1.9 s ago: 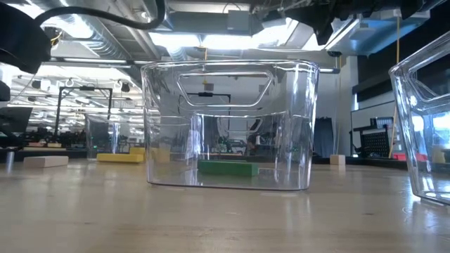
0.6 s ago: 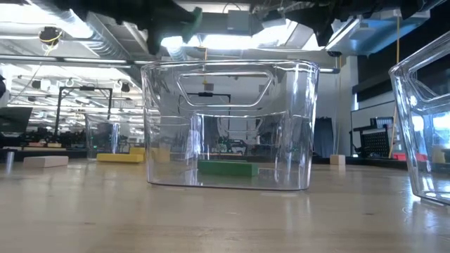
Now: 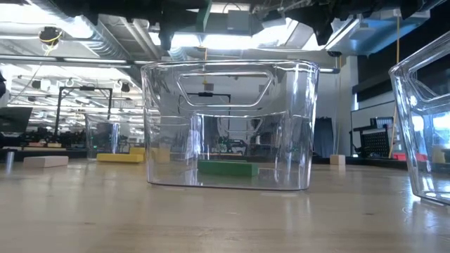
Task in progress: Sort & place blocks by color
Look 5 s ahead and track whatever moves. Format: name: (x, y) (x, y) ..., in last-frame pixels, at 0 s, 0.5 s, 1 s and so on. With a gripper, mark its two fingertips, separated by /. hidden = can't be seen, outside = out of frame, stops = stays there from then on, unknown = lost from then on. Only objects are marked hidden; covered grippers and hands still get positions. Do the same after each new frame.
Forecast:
green block: (204, 15) (219, 13) (238, 104) (233, 134) (231, 158) (231, 167) stops
robot's left gripper: (207, 16)/(207, 8) (222, 15)/(223, 6) (238, 106)/(239, 102) (233, 135)/(233, 134) (231, 137)/(232, 135) (214, 77)/(216, 69) outside outside stops
robot's right gripper: outside/(284, 16) (287, 1)/(284, 17) (285, 5)/(283, 21) (284, 4)/(283, 20) (284, 4)/(283, 20) outside/(282, 9) outside/(282, 8) outside/(282, 10) (317, 83)/(328, 84) (340, 128)/(340, 128) (337, 147)/(338, 147)

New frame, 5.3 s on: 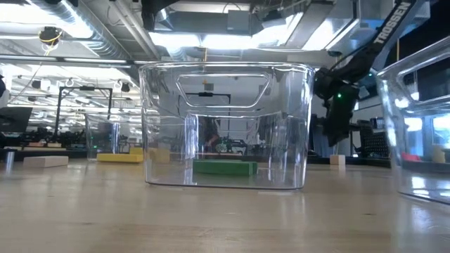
natural wood block: (337, 160) (367, 161) (368, 161) (368, 161) (368, 161) (368, 161) (368, 161) (368, 161) (368, 161) (365, 161) (364, 160)
clear plastic bin: (423, 123) (413, 125) stops
robot's left gripper: outside outside outside outside outside outside outside outside outside (187, 1)/outside (186, 6)/outside
robot's right gripper: (331, 145)/(331, 145) (332, 157)/(332, 157) (345, 132)/(345, 132) (362, 127)/(369, 128) (368, 139)/(368, 139) (374, 155)/(374, 155) (356, 161)/(356, 161) (375, 135)/(375, 135) (369, 146)/(369, 146) (364, 156)/(364, 156) (338, 127)/(338, 127)

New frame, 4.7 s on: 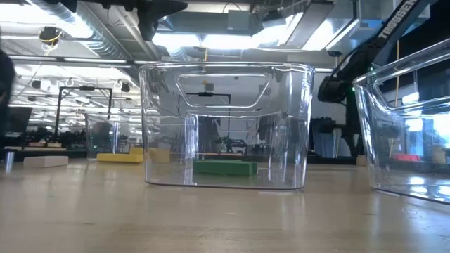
natural wood block: (364, 160) (364, 160) (364, 160) (355, 161) (352, 161) (351, 161) (350, 162) (376, 163) (396, 164) stops
robot's left gripper: (186, 6)/outside (186, 6)/outside (186, 8)/outside (186, 8)/outside (186, 9)/outside (186, 9)/outside (186, 10)/outside (186, 12)/outside (187, 14)/outside stops
robot's right gripper: (356, 157)/(356, 157) (338, 129)/(338, 129) (365, 149)/(365, 149) (367, 161)/(367, 161) (342, 162)/(342, 162) (340, 161)/(340, 161) (344, 158)/(344, 158) (376, 155)/(376, 155) (382, 108)/(385, 109) (377, 131)/(384, 132) (394, 157)/(398, 156)

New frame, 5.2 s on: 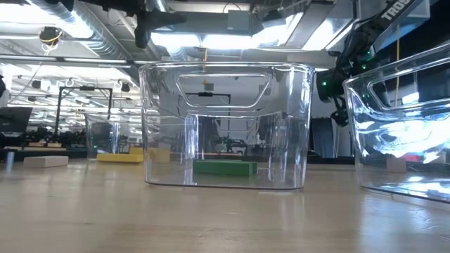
natural wood block: (396, 164) (396, 164) (396, 164) (323, 83) (279, 28) (274, 19) hidden hidden hidden hidden (438, 159)
robot's right gripper: (383, 158)/(388, 157) (397, 164)/(401, 162) (398, 165)/(401, 164) (329, 99)/(334, 106) (273, 20)/(275, 33) (272, 13)/(273, 26) outside outside outside outside (434, 163)/(449, 167)

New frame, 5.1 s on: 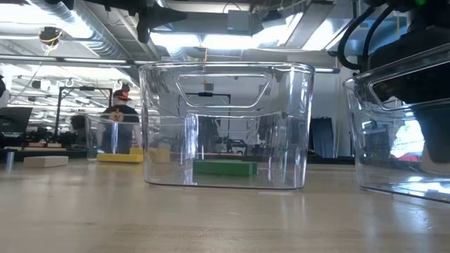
natural wood block: (438, 159) (439, 171) stops
flat natural wood block: (46, 162) (46, 162) (46, 162) (46, 162) (46, 162) (46, 162) (46, 162) (47, 162) (52, 161) (55, 161) (58, 161)
robot's left gripper: (187, 16)/(188, 0) (187, 16)/(188, 0) (187, 15)/outside (188, 1)/outside outside outside (108, 62)/(118, 50) (17, 151)/(39, 150) (40, 155)/(61, 152) (48, 154)/(68, 152) (49, 163)/(69, 162)
robot's right gripper: (429, 163)/(445, 167) (429, 164)/(447, 168) (431, 135)/outside (308, 37)/(316, 66) outside/(270, 5) outside outside/(274, 7) outside/(274, 13) stops

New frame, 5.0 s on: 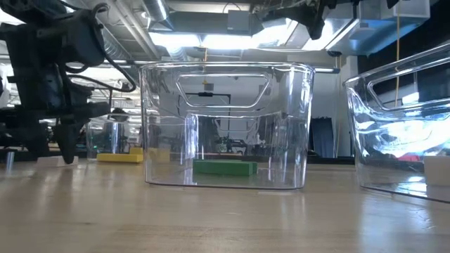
flat natural wood block: (58, 161) hidden hidden hidden hidden hidden hidden hidden (307, 8) hidden hidden
robot's left gripper: (49, 163)/(69, 162) (77, 131)/(86, 125) (162, 17)/(164, 5) outside outside outside outside outside outside outside outside
robot's right gripper: outside/(275, 14) outside/(275, 14) outside/(275, 16) outside/(275, 15) outside/(243, 14) outside outside outside outside/(303, 9) outside outside

